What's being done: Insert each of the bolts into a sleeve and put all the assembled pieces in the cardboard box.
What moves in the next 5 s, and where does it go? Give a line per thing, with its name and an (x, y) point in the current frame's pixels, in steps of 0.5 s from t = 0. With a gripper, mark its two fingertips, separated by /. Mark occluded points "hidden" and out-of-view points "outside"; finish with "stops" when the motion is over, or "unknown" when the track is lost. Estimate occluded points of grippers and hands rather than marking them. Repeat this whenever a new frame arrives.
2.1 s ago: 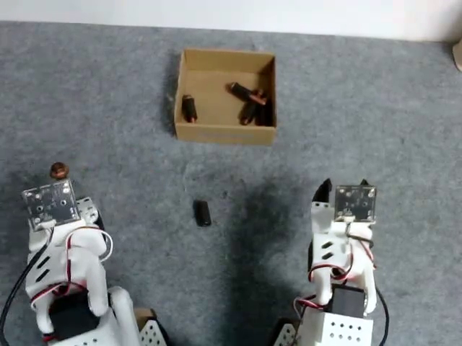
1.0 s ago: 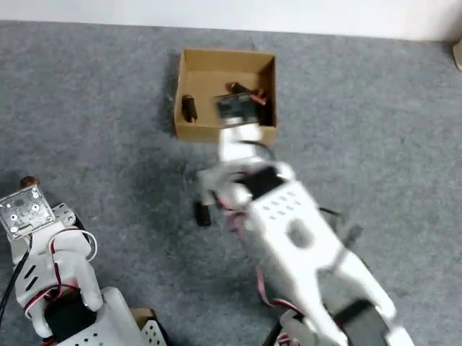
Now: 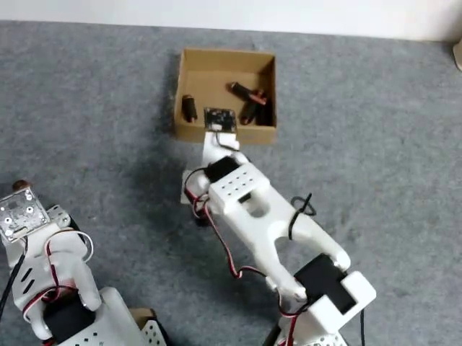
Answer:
copper bolt: (32, 201) (32, 201) (32, 201) (32, 201) (32, 201) (31, 200) (32, 201) (35, 200) (50, 193) (65, 182) (86, 152)
black sleeve: (202, 213) hidden hidden hidden hidden hidden hidden hidden hidden hidden (196, 192)
left gripper: (24, 195)/(33, 192) (24, 195)/(33, 192) (24, 195)/(33, 192) (24, 195)/(33, 192) (24, 195)/(33, 192) (23, 195)/(33, 191) (24, 195)/(33, 192) (27, 194)/(36, 191) (43, 188)/(52, 185) (59, 177)/(69, 173) (75, 147)/(88, 139)
right gripper: (195, 209)/(226, 208) (190, 211)/(220, 213) (193, 214)/(221, 211) (196, 217)/(221, 209) (197, 220)/(220, 208) (192, 218)/(214, 209) (195, 216)/(214, 211) (196, 215)/(210, 210) (194, 211)/(207, 206) (192, 207)/(205, 200) (190, 198)/(203, 189)

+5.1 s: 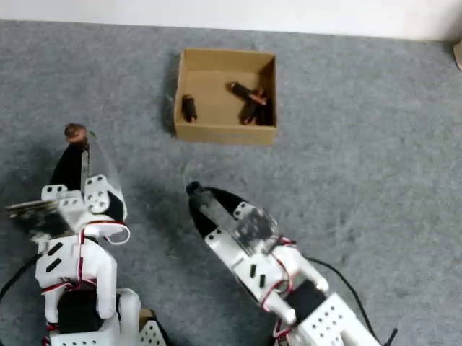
copper bolt: (90, 146) (139, 141) (152, 140) (157, 160) (160, 172) (177, 190) (183, 200) (185, 202) (195, 191) (217, 190) (221, 141)
black sleeve: (196, 192) (189, 186) (183, 192) (181, 194) (181, 194) hidden hidden hidden (194, 190) (215, 188) (220, 139)
left gripper: (78, 141)/(92, 133) (130, 135)/(143, 130) (142, 135)/(156, 129) (148, 153)/(162, 148) (151, 164)/(165, 159) (167, 182)/(183, 179) (164, 173)/(195, 179) (142, 172)/(211, 182) (103, 147)/(109, 144) (113, 150)/(117, 148) (113, 150)/(117, 148)
right gripper: (190, 196)/(202, 187) (183, 193)/(196, 181) (177, 199)/(191, 187) (175, 202)/(188, 189) (175, 202)/(188, 189) (175, 203)/(188, 190) (175, 203)/(188, 190) (175, 203)/(189, 190) (186, 194)/(200, 180) (208, 190)/(220, 180) (214, 139)/(227, 131)

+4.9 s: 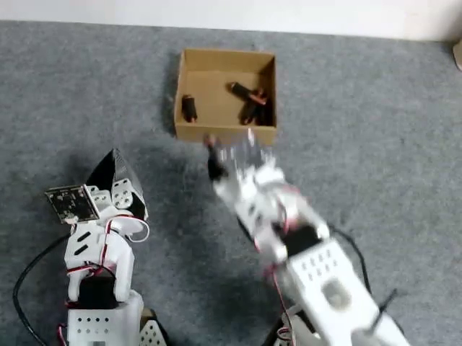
copper bolt: (218, 155) (234, 85) (257, 74) (255, 78) (242, 105) stops
black sleeve: (217, 154) (232, 79) (256, 71) (254, 75) (240, 110) stops
assembled bolt and sleeve: (246, 94) hidden (244, 89) (241, 94) (228, 87) stops
left gripper: (113, 150)/(117, 148) (113, 150)/(117, 148) (110, 149)/(115, 148) (114, 151)/(119, 149) (115, 150)/(119, 149) (116, 154)/(121, 153) (126, 173)/(132, 173) (131, 207)/(137, 207) (134, 223)/(139, 223) stops
right gripper: (211, 153)/(224, 145) (227, 82)/(240, 76) (250, 73)/(263, 68) (251, 72)/(269, 66) (256, 76)/(289, 67) (276, 88)/(314, 80) (282, 169)/(325, 155) (303, 187)/(342, 184) (301, 209)/(334, 213) (298, 237)/(325, 241) (298, 237)/(325, 241)

